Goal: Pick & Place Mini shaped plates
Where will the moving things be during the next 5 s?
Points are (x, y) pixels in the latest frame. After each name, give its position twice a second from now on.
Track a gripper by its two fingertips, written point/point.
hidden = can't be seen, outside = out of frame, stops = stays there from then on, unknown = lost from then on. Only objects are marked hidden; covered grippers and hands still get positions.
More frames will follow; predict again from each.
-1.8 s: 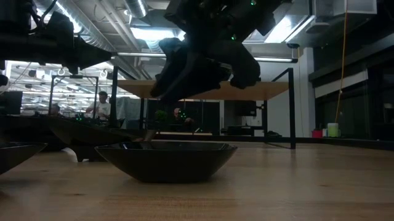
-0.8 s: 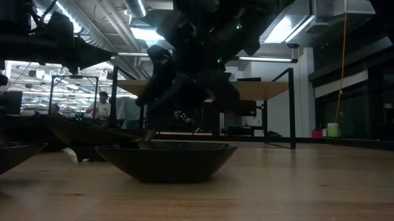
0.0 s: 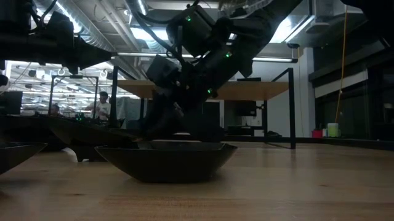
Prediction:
small black square dish: (140, 141) (142, 118) (160, 73) (184, 47) (214, 52) (218, 56) (216, 58) (215, 64) (215, 73) (215, 76) (215, 77)
robot's right gripper: (137, 132)/(134, 125) (138, 108)/(138, 108) (150, 53)/(150, 53) (178, 28)/(178, 28) (209, 47)/(209, 47) (217, 44)/(217, 44) (209, 47)/(209, 47) (207, 54)/(207, 54) (209, 65)/(208, 65) (212, 53)/(211, 55) (230, 44)/(229, 49)

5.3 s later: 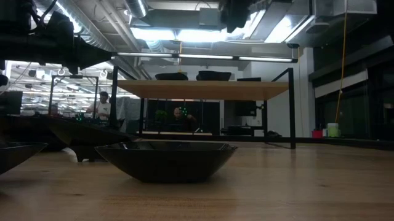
black oval dish: (166, 161) (166, 161) (166, 161) (166, 161) (166, 161) (166, 161) (166, 161) (176, 155) (186, 149) (200, 80) (209, 14)
robot's right gripper: (231, 19)/(229, 27) (223, 21)/(216, 33) outside/(219, 9) (229, 25)/(205, 35) (211, 53)/(184, 57) (232, 71)/(196, 72) (224, 123)/(189, 116) (210, 156)/(179, 144) (204, 129)/(202, 128) outside outside

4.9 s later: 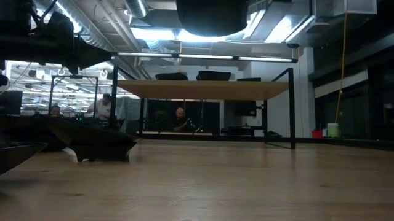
black oval dish: (212, 12) (196, 23) (185, 32) (177, 41) (170, 49) (170, 52) (179, 57) (182, 69) (177, 66) (182, 59) (180, 66)
robot's right gripper: outside (207, 8)/(207, 8) outside (168, 16)/(168, 16) (168, 29)/(168, 29) (174, 40)/(174, 40) (179, 41)/(180, 41) (176, 51)/(176, 51) (171, 45)/(171, 46) (175, 39)/(176, 40) (173, 45)/(174, 46)

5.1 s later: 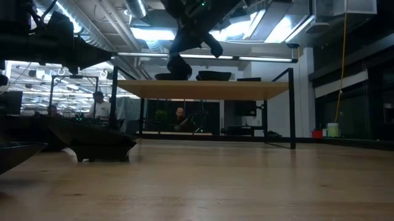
black oval dish: (179, 68) (178, 68) (172, 77) stops
robot's right gripper: (170, 46)/(171, 47) (170, 48)/(171, 49) (166, 45)/(173, 51) (157, 8)/(162, 17) (195, 18)/(198, 25) (235, 27)/(234, 32) (268, 19)/(264, 27) (295, 22)/(289, 29) (308, 28)/(301, 35) (317, 31)/(309, 37) (306, 68)/(302, 71)

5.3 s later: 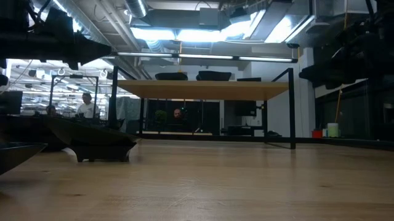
robot's left gripper: (111, 51)/(111, 49) (112, 37)/(110, 35) (106, 49)/(104, 46) (101, 63)/(102, 63) (72, 88)/(74, 88) (87, 98)/(86, 98) (82, 105)/(84, 106) (80, 118)/(83, 119) (82, 120)/(85, 120) (89, 120)/(91, 119) (96, 116)/(97, 117)

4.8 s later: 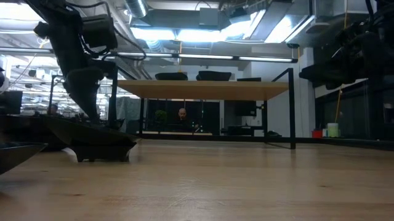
small black square dish: (215, 77) (216, 76) (217, 76) (217, 76) (217, 76) (221, 76) (225, 76) (229, 76) (232, 76) stops
black oval dish: (172, 77) (172, 76) (173, 76) (174, 76) (174, 76) (177, 76) (182, 76) (185, 76) (188, 76) stops
wooden shelf with black frame: (203, 104) (204, 104) (206, 104) (206, 104) (206, 104) (210, 104) (215, 104) (220, 104) (223, 104) stops
shallow black oval dish: (171, 77) (172, 77) (173, 77) (174, 77) (174, 77) (177, 77) (182, 77) (185, 77) (188, 77) stops
black square dish: (213, 77) (214, 77) (215, 77) (215, 77) (215, 77) (219, 77) (223, 77) (227, 77) (230, 77) stops
robot's left gripper: (94, 118)/(95, 118) (96, 117)/(96, 117) (95, 119)/(97, 120) (105, 109)/(107, 110) (108, 93)/(108, 93) (119, 94)/(119, 94) (134, 93)/(134, 93) (140, 89)/(140, 89) (134, 92)/(134, 92) (117, 83)/(117, 83) (114, 85)/(116, 83)

